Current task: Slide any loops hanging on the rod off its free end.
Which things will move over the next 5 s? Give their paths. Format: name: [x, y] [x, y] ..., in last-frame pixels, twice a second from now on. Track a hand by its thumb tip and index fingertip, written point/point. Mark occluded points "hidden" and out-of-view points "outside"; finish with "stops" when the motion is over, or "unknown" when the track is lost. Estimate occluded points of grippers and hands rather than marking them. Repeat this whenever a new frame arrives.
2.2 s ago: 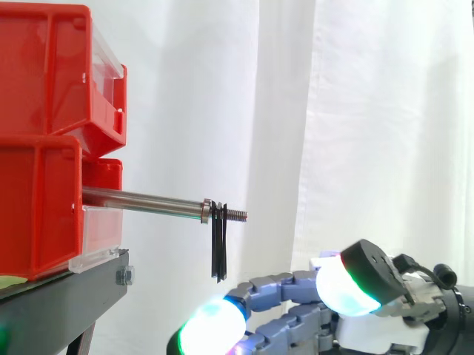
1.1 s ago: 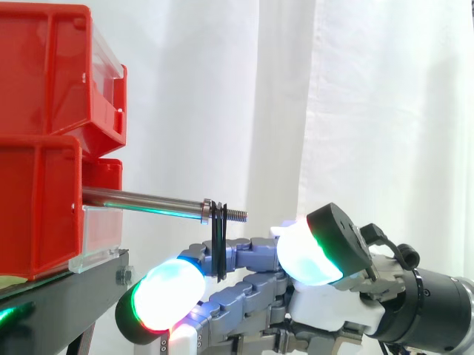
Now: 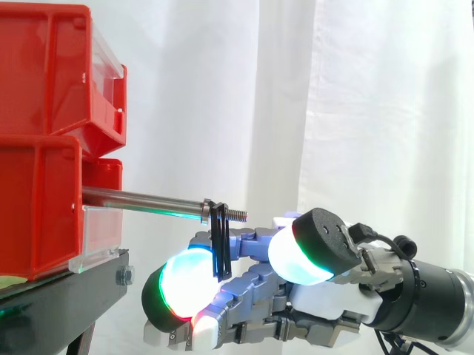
black rubber loop: [215, 240] [216, 240] [245, 230] [259, 248] [293, 251] [361, 234] [399, 251] [415, 255] [423, 254] [429, 253] [432, 254]
black rubber loop: [220, 242] [222, 242] [250, 233] [264, 253] [298, 256] [364, 234] [401, 250] [418, 257] [427, 256] [433, 256] [437, 260]
black rubber loop: [226, 241] [227, 241] [256, 233] [270, 254] [304, 257] [368, 232] [402, 247] [419, 255] [428, 255] [435, 257] [439, 262]
robot hand with glowing fingertips: [287, 266]/[195, 288] [269, 269]/[199, 280] [271, 266]/[237, 271] [288, 279]/[260, 290] [324, 274]/[302, 290] [390, 243]/[372, 264] [427, 253]/[412, 273] [448, 260]/[424, 271] [453, 241]/[433, 265] [445, 215]/[440, 261] [445, 227]/[441, 262]

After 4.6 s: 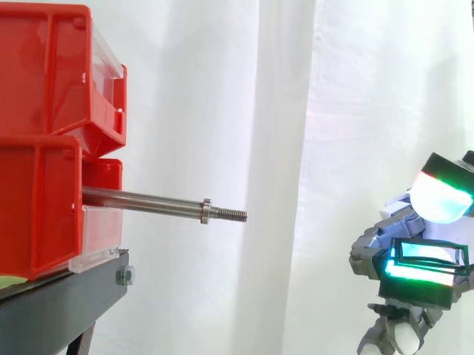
black rubber loop: [430, 253] [432, 254] [435, 255] [436, 258] [436, 259] [438, 258] stops
black rubber loop: [434, 256] [438, 261] [443, 262] [448, 262] [446, 262] [448, 262] [450, 264] [450, 264] [452, 265] [453, 267] [454, 270]
black rubber loop: [435, 258] [440, 263] [449, 272] [454, 282] [453, 282] [454, 282] stops
robot hand with glowing fingertips: [435, 210]/[440, 261] [448, 231]/[441, 262] [458, 244]/[443, 264] [455, 238]/[444, 266] [448, 231]/[445, 266] [453, 241]/[446, 266] [460, 242]/[447, 266] [452, 231]/[447, 266] [442, 230]/[447, 266] [447, 235]/[447, 266] [458, 244]/[447, 266]

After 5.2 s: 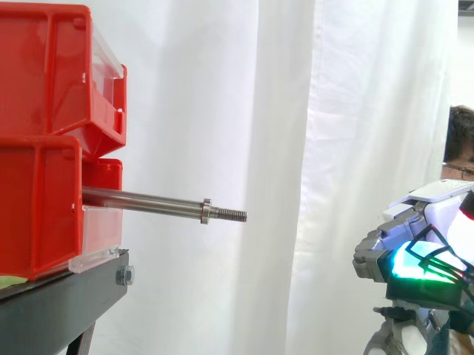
black rubber loop: [440, 259] [447, 261] [449, 262] [451, 263] [453, 262] [453, 262] [452, 260] [450, 261] [451, 261] hidden hidden
black rubber loop: [454, 271] [466, 276] [468, 278] [470, 279] [471, 282] [472, 285] hidden hidden hidden hidden hidden
robot hand with glowing fingertips: [465, 251]/[447, 266] [458, 245]/[445, 264] [456, 244]/[445, 263] [458, 245]/[447, 264] [463, 247]/[449, 264] [468, 249]/[451, 264] [471, 246]/[451, 263] [471, 237]/[449, 263] [458, 237]/[449, 263] [461, 231]/[458, 257] [473, 220]/[473, 246]

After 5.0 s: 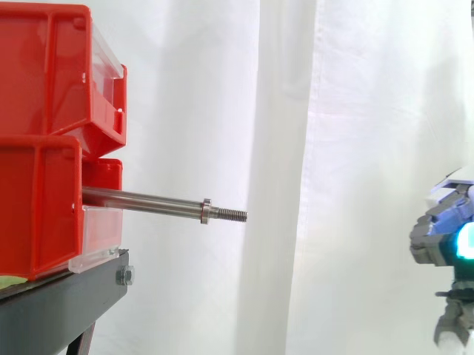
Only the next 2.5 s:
robot hand with glowing fingertips: [473, 220]/[473, 246] [473, 203]/[473, 227] [467, 158]/[455, 173] stops

